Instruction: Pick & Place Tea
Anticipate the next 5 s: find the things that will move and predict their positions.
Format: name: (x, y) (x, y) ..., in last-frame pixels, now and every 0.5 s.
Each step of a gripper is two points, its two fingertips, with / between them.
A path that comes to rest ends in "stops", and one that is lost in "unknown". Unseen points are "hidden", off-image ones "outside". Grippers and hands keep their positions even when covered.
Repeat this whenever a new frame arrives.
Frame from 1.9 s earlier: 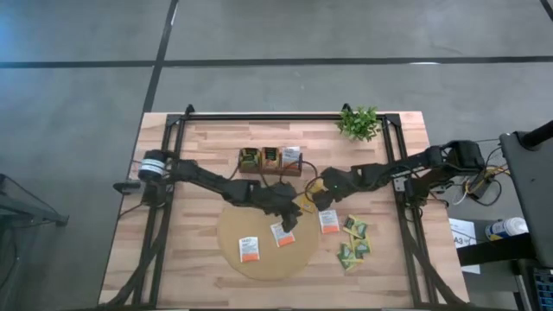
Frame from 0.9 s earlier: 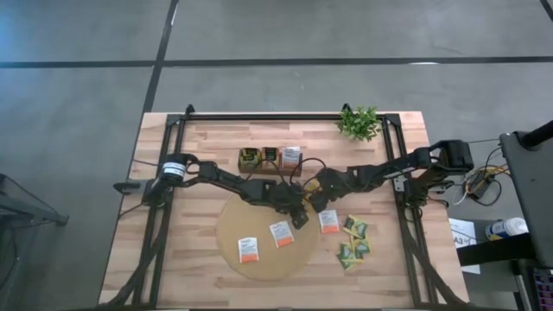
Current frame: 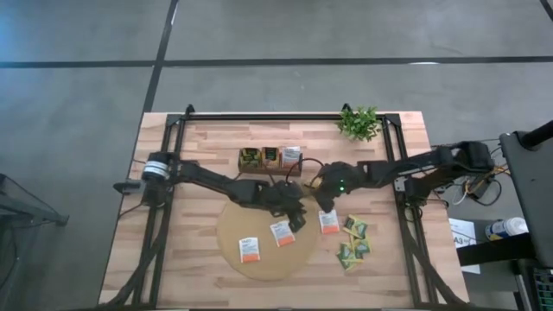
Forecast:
yellow tea packet: (306, 193) (306, 188) (305, 184) (303, 181) (297, 180) (292, 181) (286, 189) (281, 196) (287, 198) (291, 197) (292, 196)
robot's left gripper: (304, 208)/(306, 212) (291, 188)/(295, 192) (287, 178)/(288, 178) (286, 179)/(287, 178) (287, 181)/(287, 179) (289, 186)/(290, 185) (290, 184)/(290, 184) (273, 200)/(273, 200) (280, 195)/(280, 195) (289, 196)/(289, 196) (290, 197)/(290, 197)
robot's right gripper: (313, 194)/(313, 194) (331, 172)/(331, 172) (322, 170)/(322, 170) (306, 184)/(306, 184) (300, 183)/(300, 183) (300, 183)/(300, 183) (299, 189)/(299, 187) (312, 194)/(312, 185) (301, 199)/(300, 190) (297, 201)/(296, 191) (297, 198)/(296, 195)

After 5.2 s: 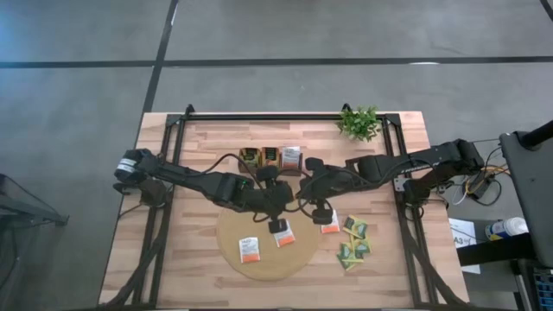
yellow tea packet: (292, 196) (300, 186) (292, 169) (287, 170) (282, 170) (278, 170) (283, 173) (276, 200) stops
robot's left gripper: (291, 197)/(291, 197) (272, 188)/(276, 195) (263, 185)/(267, 188) (266, 169)/(267, 172) (270, 167)/(270, 171) (271, 167)/(271, 167) (274, 172)/(274, 172) (275, 195)/(275, 195) stops
robot's right gripper: (297, 197)/(297, 197) (299, 187)/(299, 187) (294, 168)/(294, 167) (282, 165)/(282, 164) (278, 164)/(278, 164) (277, 166)/(278, 166) (279, 184)/(280, 180) (302, 196)/(301, 185) (284, 199)/(282, 189) (282, 200)/(280, 192) (280, 196)/(279, 192)

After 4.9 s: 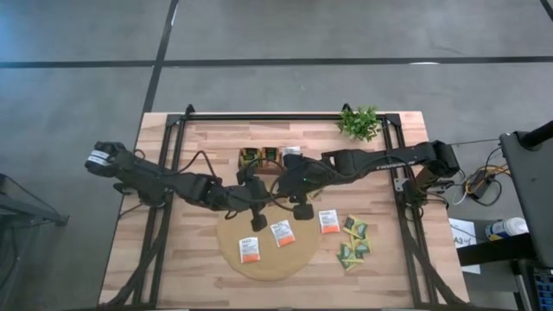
yellow tea packet: (275, 197) hidden hidden hidden (273, 158) (268, 158) stops
robot's left gripper: (277, 197)/(277, 197) (278, 196)/(278, 196) (272, 187)/(275, 192) (251, 178)/(257, 182) (221, 156)/(226, 158) (217, 153)/(221, 155) stops
robot's right gripper: (280, 196)/(279, 192) (281, 194)/(281, 194) (280, 190)/(280, 190) (276, 163)/(276, 163) (275, 161)/(275, 161) (269, 158)/(269, 158) (275, 156)/(275, 156) stops

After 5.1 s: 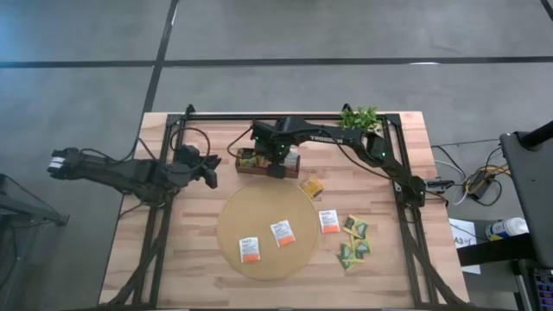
robot's left gripper: (218, 156)/(221, 158) (220, 159)/(223, 161) (221, 161)/(224, 164) (225, 162)/(228, 165) (242, 170)/(244, 173) (247, 173)/(250, 175) stops
robot's right gripper: (274, 160)/(274, 160) (267, 159)/(268, 155) (269, 159)/(270, 152) (295, 173)/(298, 167) (318, 189)/(321, 184) (316, 190)/(319, 185) (322, 195)/(324, 190) (321, 191)/(323, 186) stops

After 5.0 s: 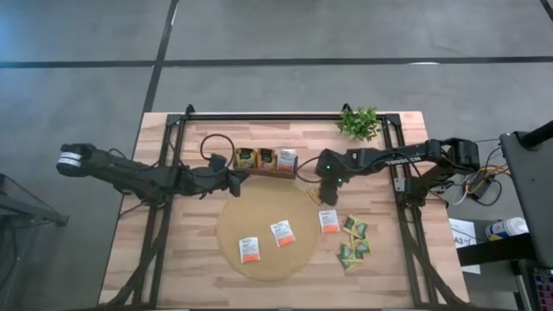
robot's left gripper: (247, 172)/(249, 174) (247, 172)/(249, 174) (252, 167)/(253, 167) (252, 165)/(253, 165) (266, 167)/(268, 169) (291, 175)/(292, 178) (299, 181)/(301, 185) (303, 184)/(305, 187) stops
robot's right gripper: (319, 190)/(320, 186) (324, 194)/(326, 190) (323, 197)/(325, 193) (324, 200)/(325, 196) (323, 203)/(324, 199) (320, 201)/(322, 196) (327, 198)/(329, 193) (329, 190)/(332, 186) stops

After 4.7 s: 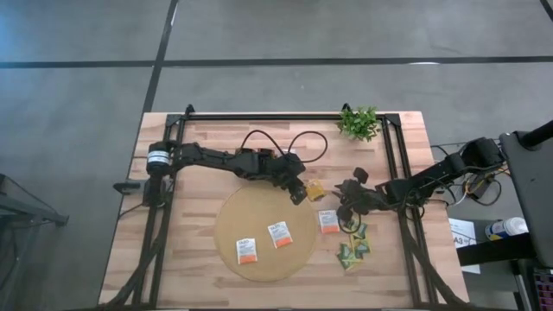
yellow tea packet: (315, 190) (315, 190) (315, 190) (315, 190) (315, 190) (315, 190) (316, 191) (317, 192) (323, 195) (329, 198) (330, 200)
robot's left gripper: (303, 185)/(305, 188) (306, 185)/(308, 188) (306, 185)/(309, 188) (317, 180)/(319, 183) (315, 184)/(318, 186) (304, 186)/(307, 189) (299, 186)/(302, 189) (301, 186)/(303, 189) (319, 192)/(321, 196) (331, 190)/(332, 194) (332, 186)/(334, 189)
robot's right gripper: (332, 192)/(335, 187) (332, 192)/(335, 187) (332, 192)/(335, 187) (332, 193)/(335, 188) (332, 205)/(334, 201) (325, 193)/(327, 190) (317, 195)/(320, 191) (320, 205)/(321, 201) (332, 203)/(333, 199) (339, 202)/(340, 197) (346, 208)/(348, 204)

